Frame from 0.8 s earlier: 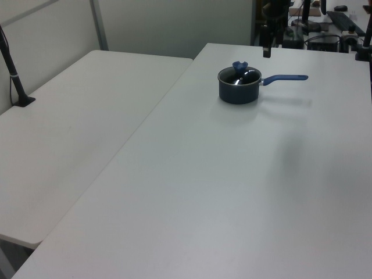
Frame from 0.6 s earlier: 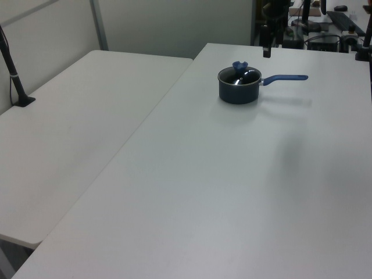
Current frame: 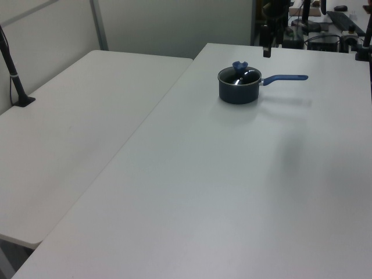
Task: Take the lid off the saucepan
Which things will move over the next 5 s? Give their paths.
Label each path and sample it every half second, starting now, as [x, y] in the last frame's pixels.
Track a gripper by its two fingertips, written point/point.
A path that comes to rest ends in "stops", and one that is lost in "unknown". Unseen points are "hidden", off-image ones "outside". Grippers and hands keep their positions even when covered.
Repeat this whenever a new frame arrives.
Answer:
glass lid with blue knob: [239, 74] [239, 74] [239, 74] [239, 74] [239, 74] [239, 74] [237, 68] [240, 70] [249, 96] [256, 123] [257, 131]
gripper: [279, 44]/[268, 57] [275, 35]/[265, 46] [264, 31]/[254, 42] [253, 44]/[243, 55] [246, 59]/[238, 70] [242, 66]/[235, 74] [238, 60]/[233, 67] [236, 60]/[232, 67] [248, 88]/[246, 97] [254, 119]/[254, 129] [257, 122]/[257, 135]

